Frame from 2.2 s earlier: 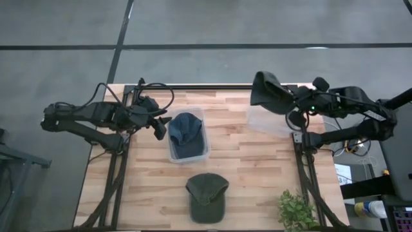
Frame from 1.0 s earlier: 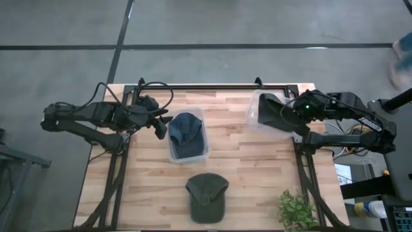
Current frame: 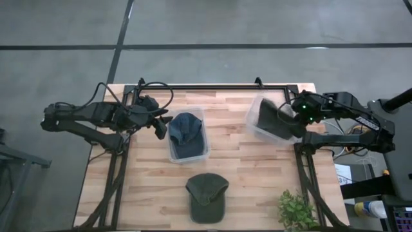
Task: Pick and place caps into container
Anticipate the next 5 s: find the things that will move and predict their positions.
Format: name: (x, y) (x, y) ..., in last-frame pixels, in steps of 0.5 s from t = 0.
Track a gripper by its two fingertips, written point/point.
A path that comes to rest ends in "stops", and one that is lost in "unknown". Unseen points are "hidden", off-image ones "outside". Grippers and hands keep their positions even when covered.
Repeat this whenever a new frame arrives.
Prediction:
robot's left gripper: (168, 111)/(173, 117) (168, 111)/(173, 117) (169, 114)/(173, 120) (178, 129)/(181, 136) (183, 169)/(187, 176) (182, 206)/(189, 211) (190, 203)/(197, 205) (187, 200)/(194, 201) (189, 203)/(196, 204) (188, 204)/(194, 205) (195, 201)/(196, 201)
robot's right gripper: (293, 120)/(294, 119) (291, 117)/(295, 114) (274, 116)/(273, 113) (268, 126)/(267, 122) (271, 141)/(270, 138) (278, 145)/(276, 141) (285, 144)/(283, 141) stops

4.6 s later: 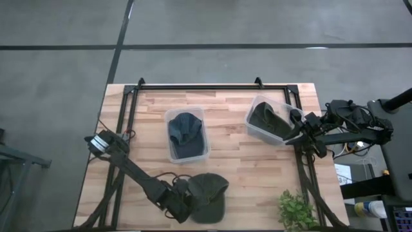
dark green cap: (207, 198) (212, 200) (221, 178) (232, 142) (237, 114) (235, 105) (235, 103) (238, 103) (248, 104) (259, 107) (267, 110)
robot's left gripper: (189, 203)/(195, 204) (196, 201)/(196, 201) (208, 193)/(208, 193) (218, 151)/(218, 151) (224, 126)/(224, 126) (222, 118)/(222, 118) (222, 117)/(222, 117) (225, 120)/(227, 121) (235, 140)/(237, 142) (235, 166)/(236, 169) (232, 177)/(233, 181)
robot's right gripper: (286, 144)/(284, 142) (286, 144)/(284, 142) (286, 144)/(284, 141) (288, 146)/(284, 141) (272, 139)/(269, 129) (261, 121)/(261, 111) (250, 120)/(251, 110) (251, 113)/(251, 112) (264, 107)/(264, 107) (284, 106)/(284, 106) (285, 106)/(285, 106)

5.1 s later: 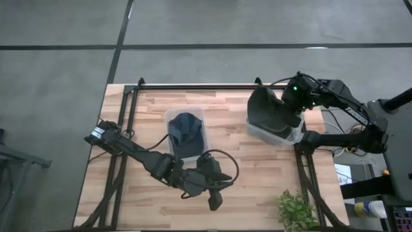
dark green cap: (268, 110) (270, 119) stops
robot's left gripper: (231, 178)/(233, 182) (231, 178)/(232, 182) (230, 177)/(231, 181) (229, 175)/(231, 179) (227, 170)/(229, 174) (227, 168)/(229, 172) (227, 168)/(229, 172) (227, 168)/(229, 172) (227, 168)/(229, 172) (225, 171)/(226, 175) (201, 154)/(202, 158)
robot's right gripper: (286, 107)/(286, 107) (284, 119)/(284, 119) (283, 124)/(284, 120) (286, 110)/(289, 105) (275, 122)/(275, 122) (272, 118)/(272, 118) (271, 124)/(271, 124) (268, 123)/(268, 123) (267, 119)/(267, 119) (278, 112)/(278, 112) (300, 111)/(300, 111)

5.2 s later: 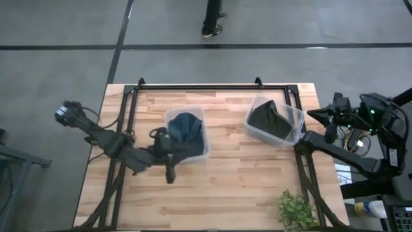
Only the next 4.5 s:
robot's left gripper: (192, 150)/(193, 154) (176, 141)/(176, 144) (177, 124)/(177, 127) (169, 129)/(170, 132) (165, 127)/(165, 130) (164, 127)/(164, 130) (161, 124)/(162, 127) stops
robot's right gripper: (305, 113)/(305, 113) (304, 121)/(304, 121) (292, 125)/(292, 125) (280, 122)/(280, 122) (274, 118)/(274, 118) (270, 119)/(270, 119) (270, 129)/(270, 129) (264, 136)/(264, 136) stops

